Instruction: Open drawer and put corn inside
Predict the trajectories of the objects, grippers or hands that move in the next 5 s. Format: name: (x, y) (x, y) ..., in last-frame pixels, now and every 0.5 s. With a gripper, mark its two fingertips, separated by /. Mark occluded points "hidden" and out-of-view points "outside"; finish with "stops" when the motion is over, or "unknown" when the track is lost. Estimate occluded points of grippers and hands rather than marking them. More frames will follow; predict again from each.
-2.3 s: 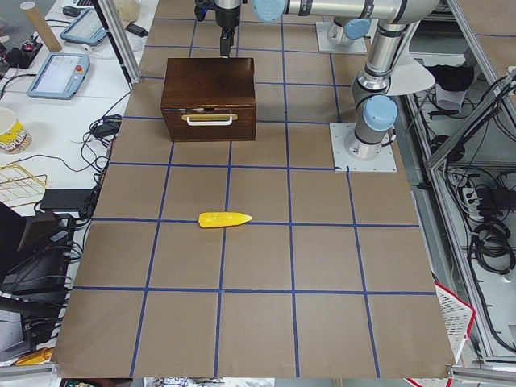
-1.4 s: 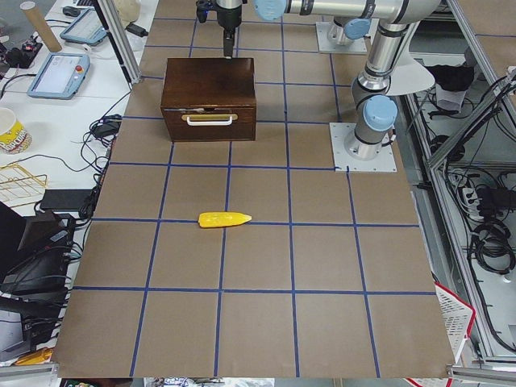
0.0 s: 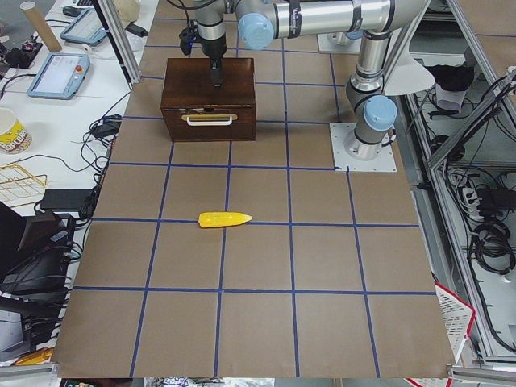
robot's left gripper: (219, 88)/(220, 70) (209, 117)/(212, 97) (204, 136)/(206, 115) (205, 138)/(206, 117) (208, 141)/(209, 119) (210, 141)/(210, 120) (211, 141)/(210, 120) (211, 143)/(211, 122) (212, 145)/(212, 123) (210, 146)/(209, 125) (210, 155)/(208, 133)

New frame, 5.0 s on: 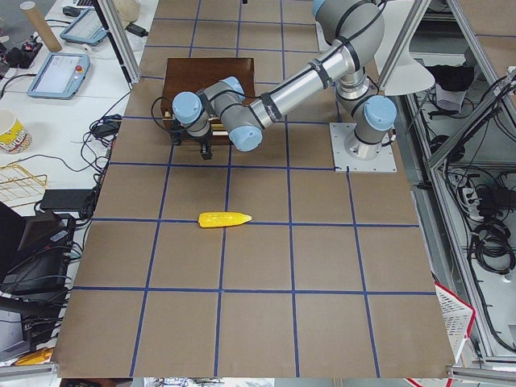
wooden drawer with white handle: (209, 114) (209, 119) (209, 121) (209, 122) (209, 125) (209, 128) stops
robot's left gripper: (210, 155)/(208, 133) (211, 161)/(208, 139) (210, 163)/(207, 141) (210, 164)/(207, 142) (210, 165)/(207, 143) (211, 170)/(208, 148) (211, 171)/(207, 148) (206, 178)/(203, 155) (207, 196)/(207, 174) (212, 218)/(212, 196) (216, 229)/(217, 207)

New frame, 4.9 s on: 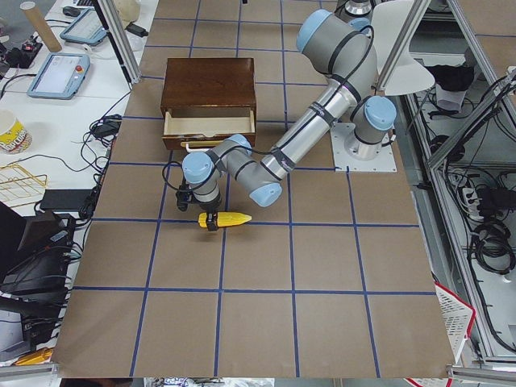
yellow corn cob: (223, 219) (223, 219) (223, 219) (223, 219) (223, 209) (221, 186) (215, 148) (212, 127) stops
robot's left gripper: (215, 228)/(216, 206) (216, 232)/(217, 210) (214, 230)/(215, 211) (214, 225)/(215, 216) (214, 218)/(214, 211) (212, 193)/(213, 186) (205, 150)/(206, 144) (201, 123)/(202, 118) (202, 124)/(203, 119) (204, 128)/(204, 121) (203, 130)/(203, 110)

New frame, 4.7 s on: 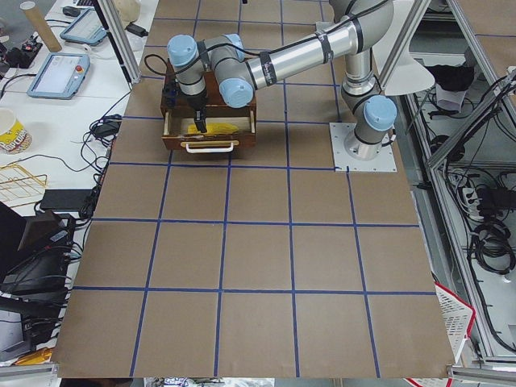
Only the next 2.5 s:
robot's left gripper: (204, 131)/(204, 117) (202, 124)/(202, 105) (207, 96)/(209, 78) (226, 62)/(228, 46) (240, 54)/(244, 38) (236, 55)/(240, 40)

